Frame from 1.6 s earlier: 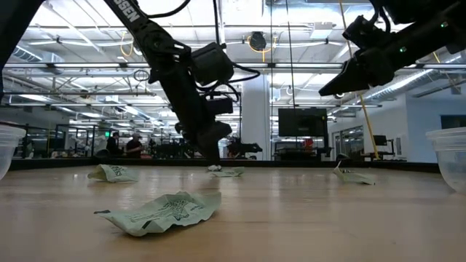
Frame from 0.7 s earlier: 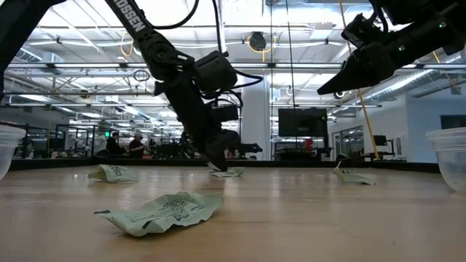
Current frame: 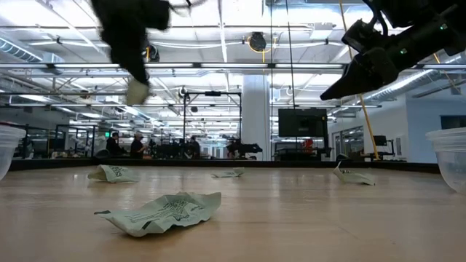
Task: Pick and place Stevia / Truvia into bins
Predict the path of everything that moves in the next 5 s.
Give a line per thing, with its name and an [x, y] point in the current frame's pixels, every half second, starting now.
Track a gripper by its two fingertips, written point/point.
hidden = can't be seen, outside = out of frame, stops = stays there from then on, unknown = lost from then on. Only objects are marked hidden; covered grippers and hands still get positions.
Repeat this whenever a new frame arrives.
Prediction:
green sweetener packet: [113, 174] [113, 174] [113, 174] [113, 174] [113, 174] [113, 174] [114, 174] [120, 174] [130, 160] [113, 100] hidden
robot's left gripper: [147, 83]/[147, 83] [34, 69]/[34, 69] outside [1, 142]/[2, 139] [40, 107]/[43, 100] [116, 113]/[114, 110] [100, 158]/[92, 159] [112, 171]/[105, 175] [124, 170]/[124, 170] [109, 103]/[109, 103] outside

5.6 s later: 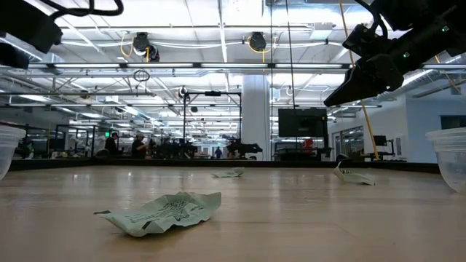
robot's left gripper: outside outside [142, 87]/[142, 88] [228, 127]/[229, 127] [239, 165]/[240, 165] [240, 156]/[241, 158] [251, 147]/[253, 150] stops
robot's right gripper: [332, 100]/[331, 100] [331, 99]/[331, 99] [327, 93]/[327, 93] [327, 94]/[327, 94] [328, 94]/[327, 95] [334, 91]/[330, 94] [344, 114]/[329, 119] [345, 151]/[326, 151] [342, 148]/[324, 149] [351, 134]/[332, 135] [353, 135]/[330, 134]

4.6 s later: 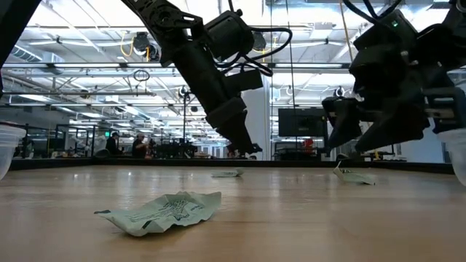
green sweetener packet: [353, 176] [353, 176] [352, 176] [349, 176] [347, 176] hidden hidden hidden hidden [462, 164] [462, 164]
robot's left gripper: [251, 147]/[253, 150] [253, 145]/[255, 148] [254, 145]/[256, 148] [254, 145]/[255, 148] [254, 145]/[256, 148] [254, 145]/[256, 148] [254, 144]/[256, 147] [255, 144]/[257, 147] [255, 144]/[257, 147] [244, 147]/[245, 150] [235, 155]/[233, 159]
robot's right gripper: [353, 138]/[333, 137] [345, 123]/[323, 123] [353, 158]/[329, 156] [343, 154]/[325, 152] [335, 153]/[333, 153] [341, 127]/[341, 127] [450, 85]/[450, 85] [461, 124]/[461, 124] outside [449, 73]/[437, 77] [441, 64]/[429, 66]

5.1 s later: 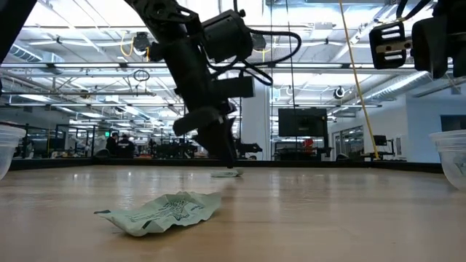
green sweetener packet: [227, 174] [233, 174] [232, 174] [230, 167] [228, 132] [87, 45] hidden hidden hidden hidden hidden
robot's left gripper: [235, 160]/[232, 165] [244, 161]/[240, 167] [250, 160]/[246, 166] [248, 170]/[245, 174] [244, 130]/[244, 130] [120, 55]/[120, 55] outside outside [33, 119]/[32, 116] [125, 94]/[126, 92] [155, 78]/[157, 75]
robot's right gripper: [439, 60]/[427, 62] [439, 60]/[427, 62] [439, 60]/[427, 62] [439, 60]/[427, 62] [439, 60]/[427, 62] [440, 60]/[428, 62] [438, 58]/[426, 60] [403, 40]/[394, 41] [347, 40]/[340, 41] outside/[277, 10] [229, 65]/[215, 85]

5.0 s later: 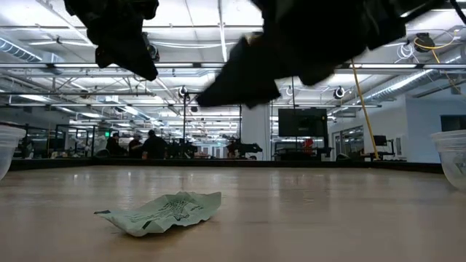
green sweetener packet: [162, 214] [162, 214] [146, 220] [150, 196] [277, 100] [438, 83] hidden hidden hidden hidden hidden
robot's left gripper: [155, 78]/[157, 75] [159, 79]/[161, 76] [162, 82]/[164, 79] [162, 82]/[164, 80] [162, 82]/[164, 80] [162, 82]/[164, 80] [162, 82]/[164, 79] [162, 82]/[164, 79] [162, 82]/[164, 79] [162, 82]/[164, 79] [133, 32]/[133, 27]
robot's right gripper: [229, 65]/[215, 85] [220, 145]/[208, 154] [215, 170]/[204, 177] [205, 170]/[204, 171] [283, 87]/[283, 87] [451, 74]/[451, 74] outside outside outside outside outside

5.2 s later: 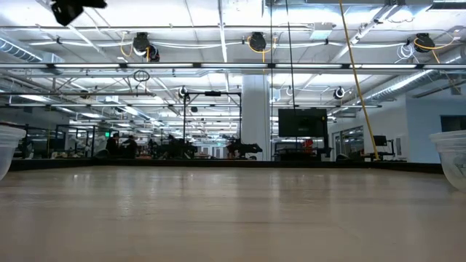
robot's left gripper: [110, 8]/[109, 1] [110, 13]/[107, 6] [119, 4]/outside [130, 29]/[130, 25] [128, 40]/[127, 35] [110, 24]/[108, 19] [121, 56]/[119, 51] [120, 72]/[119, 68] stops
robot's right gripper: outside outside outside outside/[401, 10] [419, 9]/[406, 19] [419, 12]/[406, 22] [408, 34]/[397, 43] [409, 48]/[398, 56] [409, 44]/[397, 51] stops

